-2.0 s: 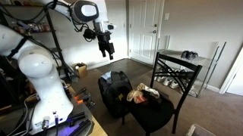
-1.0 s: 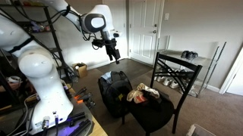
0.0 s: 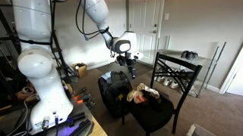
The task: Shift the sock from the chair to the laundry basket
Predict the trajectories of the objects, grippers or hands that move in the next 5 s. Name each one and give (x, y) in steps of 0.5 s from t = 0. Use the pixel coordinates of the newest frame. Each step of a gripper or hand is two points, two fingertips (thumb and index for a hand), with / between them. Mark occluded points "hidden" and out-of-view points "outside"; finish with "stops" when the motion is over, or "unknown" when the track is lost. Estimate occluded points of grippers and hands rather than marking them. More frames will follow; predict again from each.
operator's hand: (28, 90)/(32, 92) outside (18, 81)/(24, 84) (20, 84)/(25, 87) outside outside outside outside outside outside outside
gripper: (133, 79)/(130, 74) (135, 79)/(131, 73) (135, 79)/(132, 73) (141, 83)/(141, 76) (142, 87)/(145, 81) (141, 90)/(147, 87) (140, 92)/(147, 91) (140, 93)/(148, 93) (142, 93)/(150, 93) (142, 92)/(150, 92) (140, 91)/(148, 91)

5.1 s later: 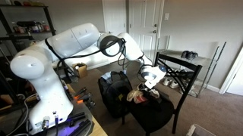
operator's hand: outside outside (19, 81)/(24, 84) (15, 79)/(21, 81) (8, 73)/(13, 76) (3, 70)/(7, 73) (7, 72)/(12, 75) (12, 76)/(18, 79) (14, 78)/(19, 80) (11, 76)/(17, 79) (5, 72)/(10, 75)
gripper: (140, 90)/(148, 91) (141, 91)/(149, 92) (143, 91)/(151, 92) (146, 96)/(155, 97) (147, 96)/(156, 97) (144, 95)/(153, 95) (141, 95)/(150, 95) (141, 95)/(150, 95) (142, 97)/(151, 96) (144, 97)/(149, 97) (147, 97)/(148, 97)

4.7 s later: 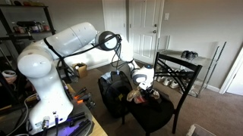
dark sock: (151, 100) (151, 100) (151, 99) (151, 97) (149, 91) (148, 89) (146, 88) (142, 85) (137, 80) (126, 79) (124, 78)
operator's hand: (9, 75)/(15, 78) (2, 70)/(6, 72) outside outside (2, 62)/(6, 64) outside outside outside outside outside (4, 65)/(9, 68)
gripper: (145, 97)/(149, 97) (147, 97)/(148, 97) (147, 94)/(148, 94) (146, 91)/(147, 91) (151, 88)/(152, 88) (150, 86)/(151, 85) (146, 85)/(147, 84) (144, 81)/(145, 81) (139, 78)/(139, 77) (128, 75)/(128, 75) (126, 75)/(127, 74)

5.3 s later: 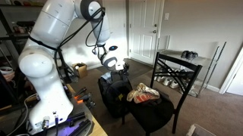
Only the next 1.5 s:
dark sock: (124, 78) (116, 71) (110, 67) (112, 82)
operator's hand: (7, 71)/(13, 74) (7, 68)/(14, 70) (7, 65)/(15, 66) (7, 64)/(14, 66)
gripper: (126, 74)/(127, 74) (118, 65)/(118, 64) (113, 62)/(113, 61) (112, 63)/(114, 59)

